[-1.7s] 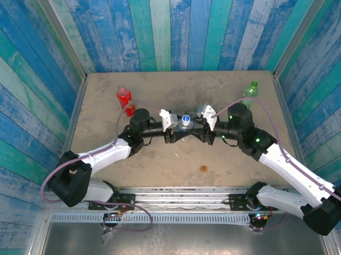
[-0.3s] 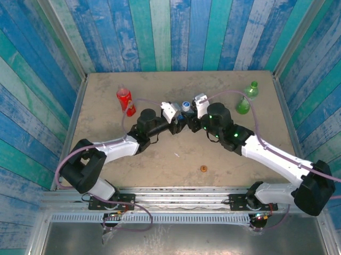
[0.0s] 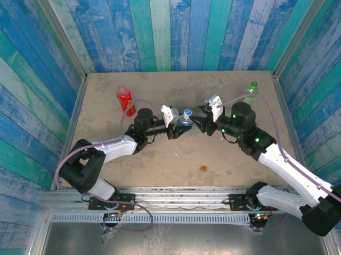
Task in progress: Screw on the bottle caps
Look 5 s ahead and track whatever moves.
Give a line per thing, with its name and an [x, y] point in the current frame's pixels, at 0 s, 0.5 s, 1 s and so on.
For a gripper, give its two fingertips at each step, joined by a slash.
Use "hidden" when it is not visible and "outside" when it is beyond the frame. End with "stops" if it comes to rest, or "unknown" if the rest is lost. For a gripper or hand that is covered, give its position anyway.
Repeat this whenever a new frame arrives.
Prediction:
clear bottle with blue label: [184, 123] [186, 135] [187, 137] [182, 124] [180, 122] [182, 130] [183, 134] [181, 123] [176, 113] [171, 122] [174, 135]
blue and white cap: [188, 113] [189, 124] [189, 126] [184, 114] [181, 112] [184, 121] [186, 124] [183, 113] [177, 100] [177, 114] hidden
robot's left gripper: [187, 116]/[191, 127] [191, 132]/[190, 144] [192, 134]/[190, 146] [184, 112]/[190, 122] [177, 109]/[185, 118] [186, 126]/[187, 138] [188, 130]/[187, 143] [183, 112]/[189, 123] [174, 104]/[183, 112] [171, 116]/[178, 127] [176, 127]/[181, 138]
robot's right gripper: [190, 117]/[198, 108] [186, 130]/[189, 119] [185, 132]/[186, 126] [180, 109]/[185, 106] [179, 111]/[187, 104] [184, 129]/[187, 117] [181, 130]/[182, 124] [180, 111]/[184, 107] [176, 108]/[185, 105] [188, 133]/[191, 118] [186, 137]/[183, 126]

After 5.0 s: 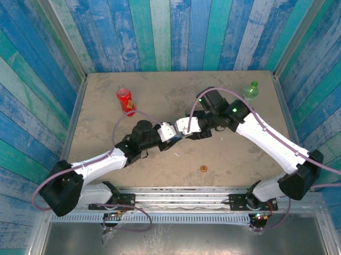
robot's right gripper: [186, 137]/[183, 126] [182, 134]/[179, 126] [182, 135]/[180, 128] [180, 131]/[184, 128] [183, 135]/[188, 124] [186, 135]/[183, 124] [184, 136]/[182, 130] [182, 135]/[183, 129] [179, 133]/[183, 131] [182, 139]/[184, 128] [183, 138]/[180, 127]

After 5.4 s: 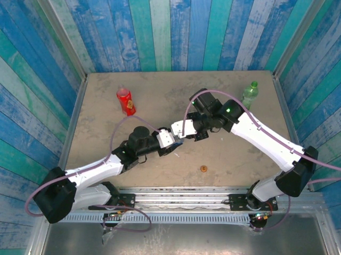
clear bottle with blue label: [175, 139] [175, 140] [173, 139] [173, 137] [176, 126] [182, 108] [186, 93] stops
blue and white cap: hidden [181, 134] [179, 132] [178, 130] [181, 118] [185, 100] [187, 84] [185, 81] stops
robot's left gripper: [177, 131]/[182, 144] [177, 132]/[182, 144] [175, 130]/[181, 141] [177, 128]/[182, 141] [176, 126]/[183, 142] [170, 124]/[181, 140] [161, 124]/[174, 138] [161, 124]/[174, 139] [164, 126]/[176, 142] [172, 127]/[182, 144] [174, 128]/[183, 146]
robot's right gripper: [183, 136]/[181, 131] [182, 136]/[181, 130] [186, 137]/[188, 122] [179, 137]/[181, 124] [176, 133]/[177, 127] [182, 114]/[186, 110] [184, 85]/[189, 83] [182, 83]/[188, 80] [189, 80]/[206, 73] [236, 79]/[258, 78] [245, 81]/[260, 81]

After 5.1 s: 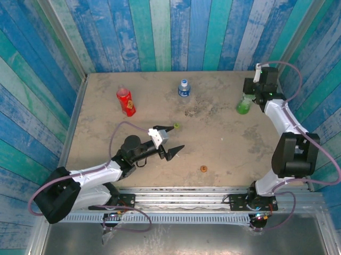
green bottle: [247, 99] [245, 101] [240, 104] [203, 112] [182, 126] [172, 133] [172, 132] [170, 133] [164, 136] stops
robot's left gripper: [174, 128]/[184, 146] [174, 129]/[184, 146] [171, 126]/[182, 142] [172, 124]/[184, 139] [163, 122]/[176, 134] [166, 121]/[176, 131] [169, 120]/[178, 129] [167, 122]/[175, 130] [160, 127]/[168, 135] stops
robot's right gripper: [246, 81]/[259, 82] [247, 83]/[253, 83] [239, 84]/[244, 83] [197, 97]/[201, 95] [167, 117]/[170, 113] [163, 123]/[166, 118] [164, 122]/[166, 117] [165, 121]/[174, 107] [176, 114]/[187, 108] [171, 125]/[178, 120] [174, 126]/[178, 123]

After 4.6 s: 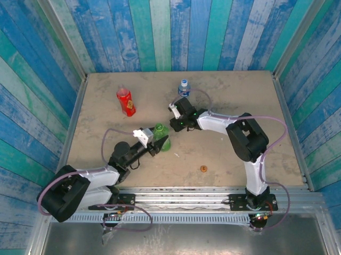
green bottle: [162, 137] [162, 137] [162, 137] [166, 137] [175, 135] [178, 134] stops
robot's left gripper: [159, 127]/[167, 136] [159, 127]/[167, 136] [159, 128]/[167, 136] [161, 129]/[168, 137] [174, 126]/[181, 135] [178, 125]/[184, 135] [178, 125]/[185, 135] [180, 125]/[186, 135] [181, 124]/[187, 133] stops
robot's right gripper: [171, 125]/[178, 121] [174, 126]/[178, 123] [174, 126]/[179, 123] [176, 126]/[180, 123] [192, 120]/[197, 118] [198, 118]/[203, 115] [190, 115]/[196, 112] [180, 121]/[185, 116] [178, 123]/[182, 119] [179, 122]/[183, 118] [178, 121]/[183, 118]

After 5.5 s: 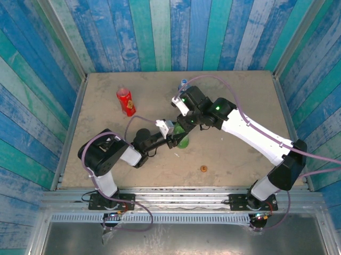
robot's right gripper: [179, 122]/[183, 118] [179, 123]/[184, 118] [177, 120]/[186, 113] [179, 119]/[185, 115] [181, 119]/[185, 116] [181, 119]/[185, 116] [181, 120]/[185, 117] [182, 121]/[186, 118] [182, 120]/[184, 119] [185, 132]/[188, 130] [181, 120]/[184, 118]

